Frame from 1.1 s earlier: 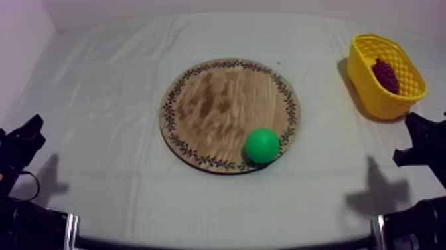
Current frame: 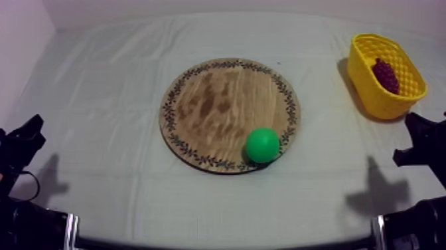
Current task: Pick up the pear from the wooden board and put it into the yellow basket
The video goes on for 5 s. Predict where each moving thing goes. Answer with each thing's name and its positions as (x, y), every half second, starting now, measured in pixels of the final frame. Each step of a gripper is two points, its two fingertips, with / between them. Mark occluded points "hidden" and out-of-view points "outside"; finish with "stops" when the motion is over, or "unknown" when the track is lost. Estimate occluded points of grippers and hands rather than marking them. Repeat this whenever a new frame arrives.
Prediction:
robot's right gripper: (411, 120)/(411, 120) (411, 120)/(411, 120) (415, 107)/(415, 107) (409, 37)/(409, 37) (339, 6)/(339, 6) (279, 37)/(279, 37) (275, 91)/(275, 91) (261, 114)/(291, 101) (246, 140)/(299, 112) (245, 147)/(292, 123) (242, 152)/(285, 129)

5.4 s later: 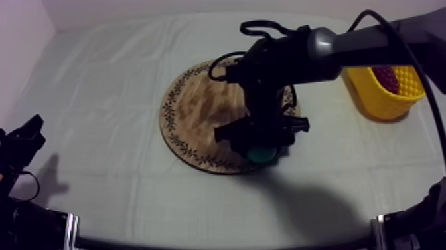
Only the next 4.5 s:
green ball: (261, 145) (307, 93) (352, 40) (402, 14) (413, 59) (380, 94) stops
robot's right gripper: (249, 153)/(279, 137) (261, 125)/(291, 111) (317, 35)/(347, 27) (387, 18)/(413, 15) (399, 62)/(423, 62) (388, 60)/(419, 62) (400, 34)/(432, 43) (426, 32)/outside (422, 73)/outside (407, 115)/(418, 114)

